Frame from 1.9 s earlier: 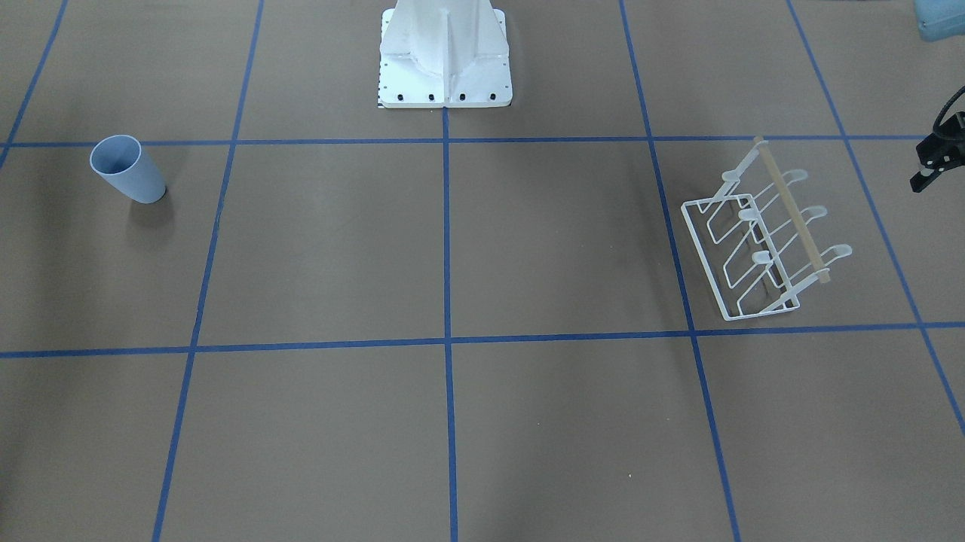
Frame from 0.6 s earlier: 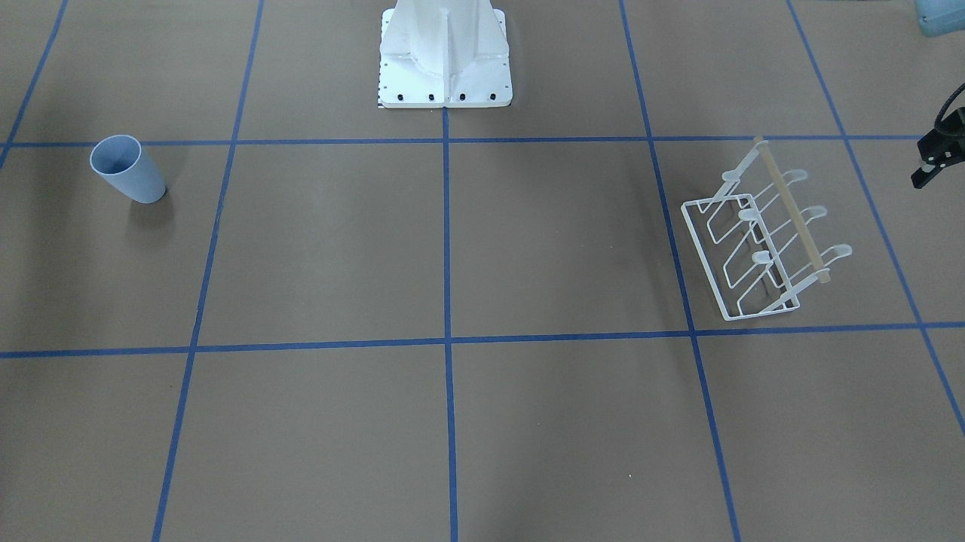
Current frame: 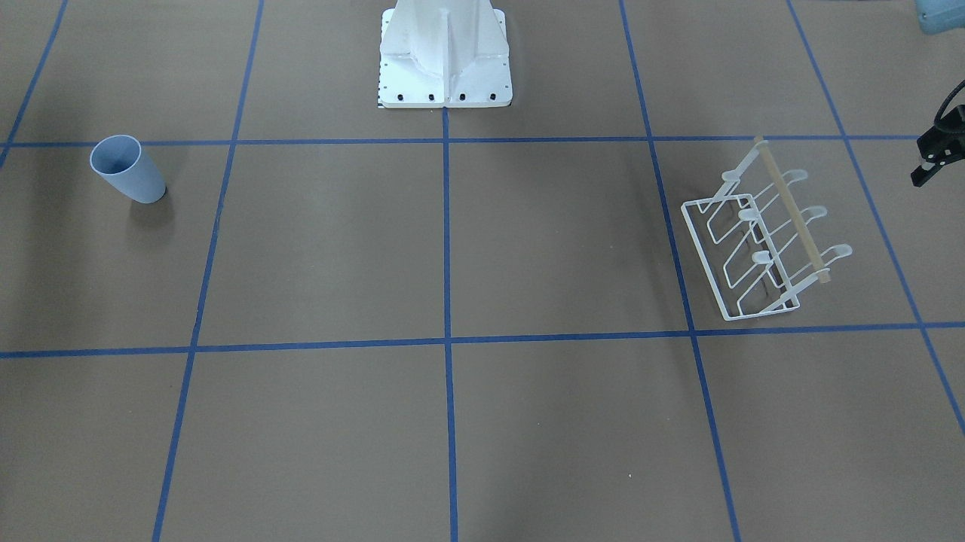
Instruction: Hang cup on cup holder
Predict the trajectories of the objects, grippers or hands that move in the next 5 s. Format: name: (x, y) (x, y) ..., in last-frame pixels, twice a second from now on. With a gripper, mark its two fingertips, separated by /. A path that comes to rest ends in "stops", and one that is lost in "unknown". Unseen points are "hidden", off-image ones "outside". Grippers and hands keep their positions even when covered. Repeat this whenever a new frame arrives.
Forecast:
light blue cup: (130, 170) (130, 170) (130, 170) (130, 170) (130, 170) (130, 170) (130, 170) (130, 170) (130, 170) (137, 167) (148, 161)
robot's left gripper: outside/(917, 183) outside/(916, 183) outside/(914, 179) outside/(912, 178) outside/(910, 178) outside/(909, 177) outside/(909, 177) outside/(909, 176) outside/(909, 175) outside/(909, 175) outside/(898, 178)
robot's right gripper: outside outside (5, 182)/outside (57, 142)/outside (76, 130)/(14, 146) (94, 142)/(38, 159) (107, 150)/(53, 167) (111, 156)/(58, 173) (110, 167)/(84, 175) (105, 158)/(102, 158) (102, 150)/(100, 151)

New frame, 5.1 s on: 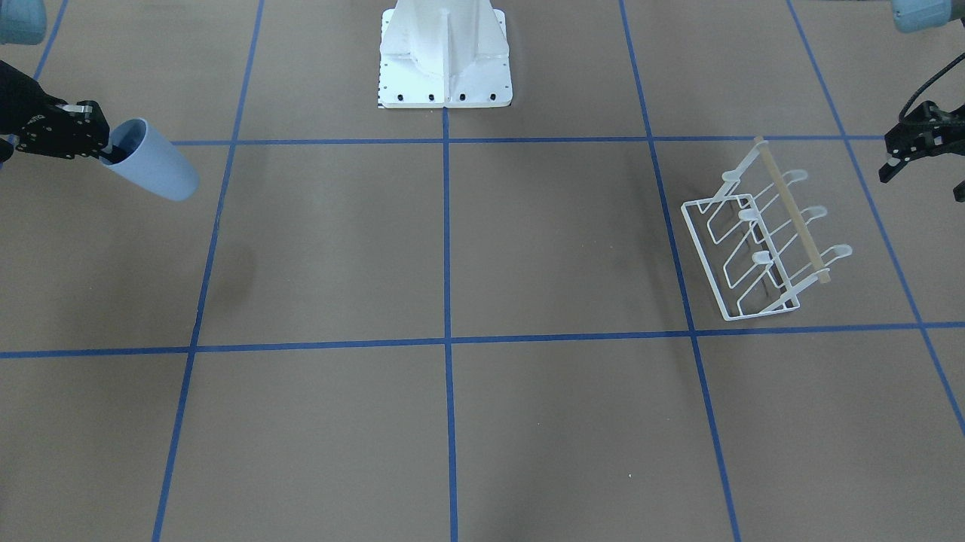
light blue cup: (151, 160) (184, 197) (229, 217) (298, 203) (355, 181) (395, 146) (421, 117) (428, 95) (433, 81) (435, 73) (427, 70)
robot's left gripper: (955, 197)/(886, 179) (922, 211)/(854, 189) (822, 219)/(761, 206) (700, 202)/(647, 190) (599, 179)/(555, 165) (555, 176)/(520, 154) (537, 160)/(508, 140) (525, 147)/(502, 124) (535, 163)/(534, 139) (532, 145)/(547, 123) (506, 123)/(520, 98)
robot's right gripper: (114, 160)/(111, 161) (152, 202)/(149, 203) (187, 222)/(185, 223) (272, 216)/(270, 217) (331, 180)/(329, 180) (373, 151)/(371, 152) (394, 113)/(393, 114) (402, 93)/(401, 95) (406, 84)/(405, 86) (410, 77)/(410, 79) (403, 80)/(403, 81)

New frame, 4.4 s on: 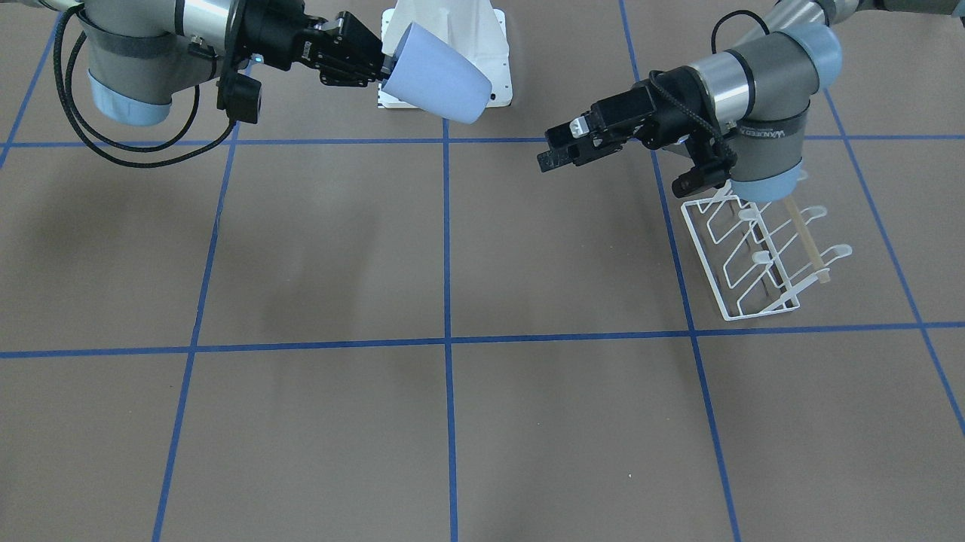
light blue cup: (436, 74) (428, 71) (421, 67) (426, 59) (431, 56) (436, 53) (439, 55) (441, 57) (443, 60) (544, 139) (651, 223)
robot's left gripper: (535, 149)/(549, 127) (507, 124)/(522, 99) (496, 121)/(509, 95) (487, 112)/(500, 85) (475, 100)/(486, 73) (463, 85)/(472, 57) (456, 81)/(463, 58) (455, 69)/(461, 49) (477, 93)/(484, 68) (542, 167)/(532, 133) (656, 244)/(616, 226)
robot's right gripper: (411, 77)/(410, 79) (404, 80)/(403, 81) (400, 71)/(400, 72) (408, 63)/(408, 64) (414, 60)/(415, 61) (418, 58)/(419, 59) (419, 57)/(419, 58) (409, 50)/(414, 66) (365, 56)/(377, 91) (309, 97)/(316, 140) (238, 198)/(220, 242)

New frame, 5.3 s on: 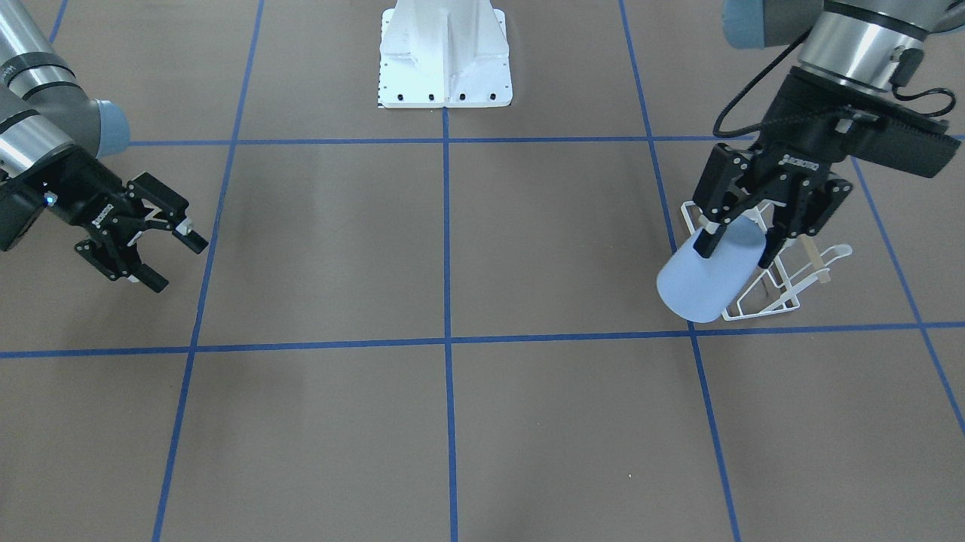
light blue cup: (710, 269) (736, 262) (762, 255) (787, 247) (785, 250) (781, 253) (770, 261) (759, 268) (747, 276) stops
robot's left gripper: (745, 263)/(694, 252) (846, 243)/(784, 240) (850, 243)/(793, 244) (827, 244)/(777, 248) (824, 248)/(775, 253) (818, 252)/(771, 258) (813, 261)/(768, 268) (815, 268)/(772, 274) (811, 259)/(756, 265) (828, 234)/(770, 234) (925, 225)/(859, 216)
robot's right gripper: (199, 250)/(163, 287) (103, 329)/(38, 355) (38, 344)/outside (26, 341)/outside (27, 337)/outside (25, 331)/outside (24, 330)/outside (24, 328)/outside (24, 328)/outside (6, 329)/outside outside

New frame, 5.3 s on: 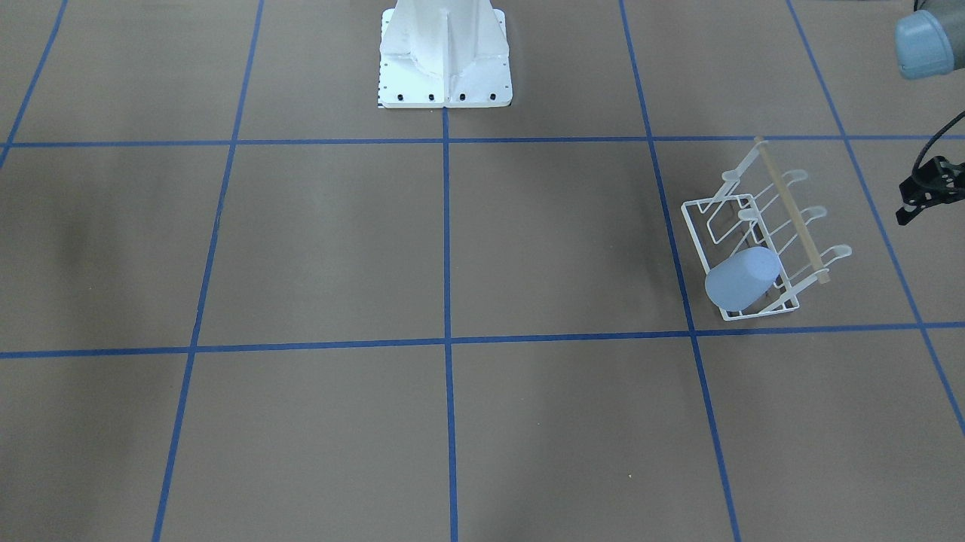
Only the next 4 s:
robot's left gripper: outside/(900, 221) outside/(946, 205) outside/(953, 210) outside/(937, 206) outside/(932, 207) outside/(931, 210) outside/(930, 203) stops

